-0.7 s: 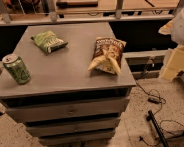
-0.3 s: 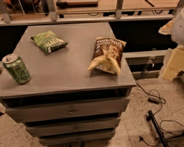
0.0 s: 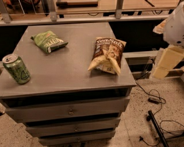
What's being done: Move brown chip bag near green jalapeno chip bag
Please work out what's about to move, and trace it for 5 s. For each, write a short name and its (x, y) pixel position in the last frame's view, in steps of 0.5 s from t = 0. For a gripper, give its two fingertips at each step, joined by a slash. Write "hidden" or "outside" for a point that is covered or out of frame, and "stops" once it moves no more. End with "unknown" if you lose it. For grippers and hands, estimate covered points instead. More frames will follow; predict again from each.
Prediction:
brown chip bag: (108, 56) (108, 56) (108, 56) (107, 56) (107, 55) (105, 55) (106, 54) (106, 53) (104, 53) (102, 52) (100, 51)
robot gripper: (154, 79)/(154, 31) (136, 75)/(139, 32) (122, 73)/(128, 37) (111, 72)/(120, 43) (102, 74)/(112, 48) (100, 71)/(107, 53) (100, 67)/(104, 59) (101, 66)/(104, 59) (101, 62)/(103, 56) (101, 59)/(102, 52) (101, 57)/(102, 49)

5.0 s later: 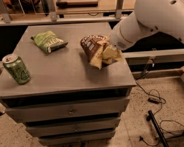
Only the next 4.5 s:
brown chip bag: (100, 51) (95, 44) (89, 37) (83, 32) (79, 29) (75, 26) (72, 26) (71, 29) (71, 36) (72, 36)
robot gripper: (101, 57)/(102, 49) (97, 50)/(98, 42) (93, 43)/(94, 35) (89, 37)/(89, 29) (84, 33)/(84, 25) (80, 29)/(80, 22) (77, 27)/(77, 19) (75, 30)/(75, 14) (75, 38)/(76, 5) (76, 37)/(76, 2)

